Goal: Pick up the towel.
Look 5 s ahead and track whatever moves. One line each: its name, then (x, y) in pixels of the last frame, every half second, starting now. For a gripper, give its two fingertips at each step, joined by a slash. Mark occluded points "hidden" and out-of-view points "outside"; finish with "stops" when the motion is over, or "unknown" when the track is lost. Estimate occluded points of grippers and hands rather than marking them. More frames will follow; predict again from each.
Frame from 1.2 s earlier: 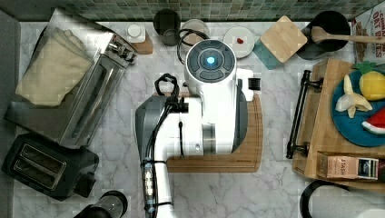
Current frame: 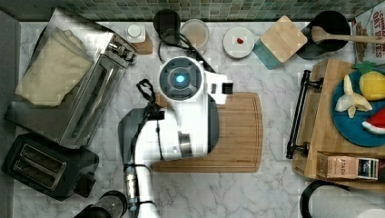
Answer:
folded beige towel: (54, 69) (54, 69) (54, 69) (54, 69) (54, 69) (54, 69) (54, 69) (53, 69) (55, 69) (97, 81) (149, 98)
gripper: (191, 96)/(187, 92) (153, 87)/(147, 82) (122, 93)/(100, 76) (86, 80)/(54, 61) (73, 77)/(41, 58) (76, 82)/(47, 66) (72, 83)/(43, 67) (60, 77)/(46, 69) (61, 79)/(55, 76) (100, 94)/(95, 91) (156, 95)/(151, 90)

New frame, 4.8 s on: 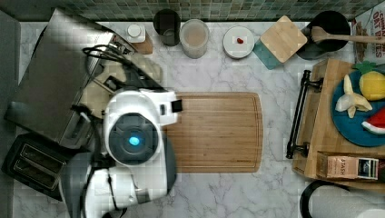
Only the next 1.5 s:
folded beige towel: (122, 89) (176, 106) hidden hidden
gripper: (132, 93)/(126, 88) (182, 107)/(178, 102) (203, 123)/(199, 119) (209, 129)/(206, 124)

